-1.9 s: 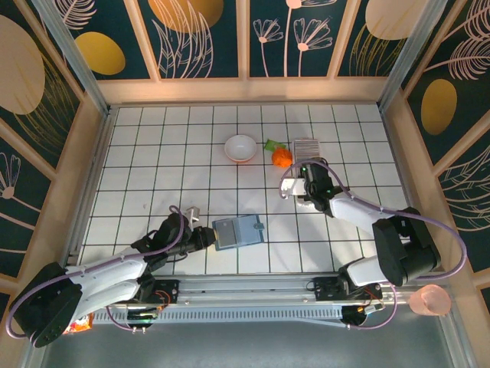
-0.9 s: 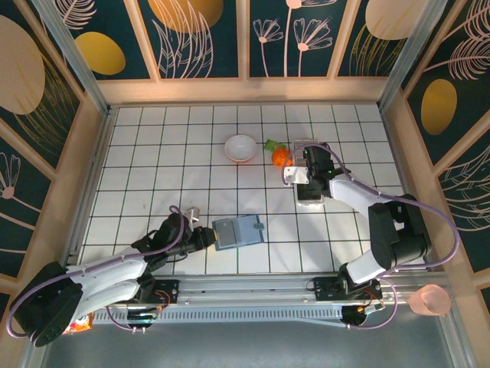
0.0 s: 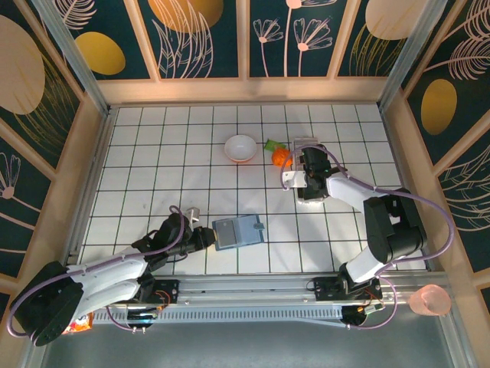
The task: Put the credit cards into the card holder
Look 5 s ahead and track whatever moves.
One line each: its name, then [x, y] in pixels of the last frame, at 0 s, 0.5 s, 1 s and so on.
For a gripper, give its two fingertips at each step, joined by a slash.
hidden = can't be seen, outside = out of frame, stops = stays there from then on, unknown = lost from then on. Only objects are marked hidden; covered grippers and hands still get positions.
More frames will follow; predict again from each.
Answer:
black credit card: hidden hidden hidden hidden hidden hidden [309, 185] [267, 186] [244, 221] [240, 224] [240, 225]
robot's right gripper: [308, 189]/[306, 164] [309, 179]/[307, 161] [309, 175]/[308, 165] [309, 170]/[309, 167] [310, 172]/[310, 172] [312, 173]/[312, 173] [309, 166]/[309, 166] [275, 185]/[275, 185] [246, 223]/[246, 223] stops

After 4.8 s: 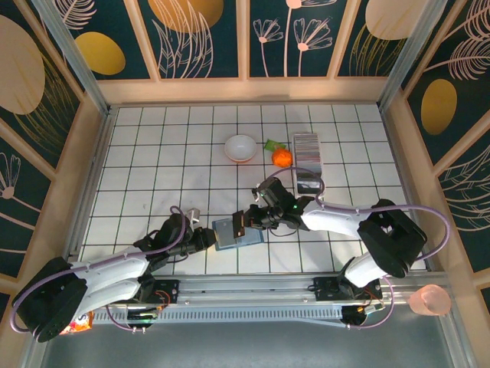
black credit card: [239, 224] [241, 227] [241, 228] [240, 230] [240, 226] [240, 227] [238, 230] [232, 232] [224, 232] stops
robot's right gripper: [244, 223]/[244, 223] [246, 227]/[246, 227] [245, 228]/[245, 228] [244, 229]/[244, 229] [246, 225]/[246, 225] [244, 226]/[244, 226] [243, 231]/[243, 231] [238, 231]/[238, 231] [229, 230]/[229, 230] [231, 227]/[242, 228] [240, 231]/[254, 232]

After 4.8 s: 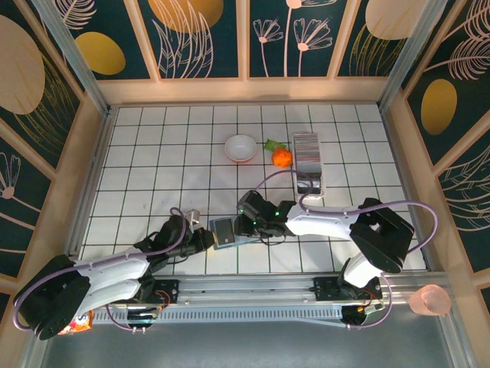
robot's left gripper: [215, 238]/[215, 238] [214, 239]/[214, 239] [214, 239]/[214, 239] [211, 236]/[211, 236] [185, 227]/[190, 225] [178, 221]/[187, 216] [199, 224]/[208, 220] [200, 227]/[210, 223] stops
robot's right gripper: [239, 229]/[252, 230] [238, 232]/[252, 233] [229, 229]/[242, 230] [220, 228]/[232, 230] [203, 226]/[214, 228] [218, 182]/[228, 182] [292, 156]/[309, 129] [312, 180]/[312, 153] [305, 186]/[301, 161] [305, 177]/[301, 152] [305, 172]/[303, 155]

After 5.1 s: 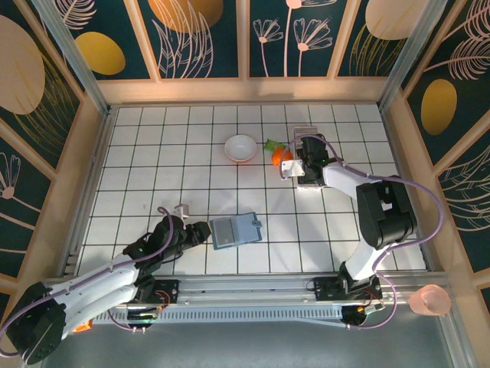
robot's right gripper: [305, 172]/[303, 155] [306, 167]/[305, 155] [307, 160]/[306, 155] [312, 177]/[310, 151] [310, 178]/[307, 153] [309, 169]/[308, 155] [310, 163]/[309, 157] [310, 162]/[310, 159] [310, 161]/[310, 158] [311, 159]/[310, 157] [308, 155]/[308, 155]

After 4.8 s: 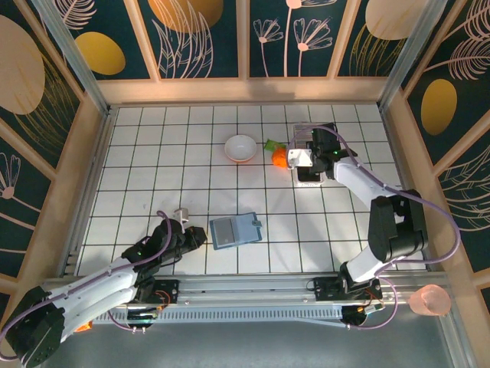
robot's right gripper: [312, 155]/[312, 154] [310, 162]/[311, 154] [311, 171]/[314, 145] [305, 151]/[320, 134] [300, 169]/[318, 167] [301, 173]/[320, 173] [302, 171]/[321, 171] [301, 166]/[319, 166] stops

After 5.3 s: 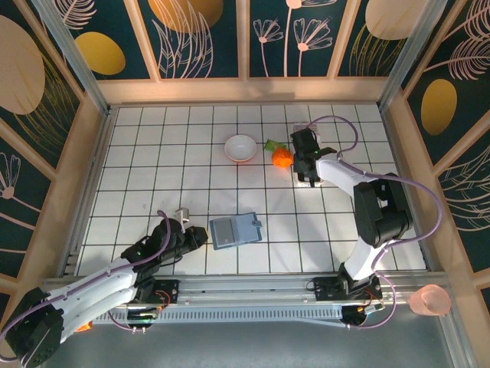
robot's left gripper: [206, 233]/[207, 232] [206, 233]/[207, 232] [206, 234]/[207, 233] [206, 233]/[207, 233] [206, 233]/[207, 232] [206, 233]/[207, 232] [206, 233]/[207, 232] [206, 233]/[207, 232] [202, 224]/[209, 222] [223, 201]/[231, 200] [246, 183]/[252, 184]
robot's right gripper: [302, 164]/[317, 164] [302, 170]/[317, 170] [305, 169]/[319, 168] [305, 168]/[323, 168] [305, 169]/[324, 169] [308, 167]/[322, 167] [305, 164]/[318, 164] [300, 163]/[313, 163] [305, 156]/[318, 157] [298, 148]/[311, 151] [280, 152]/[292, 155]

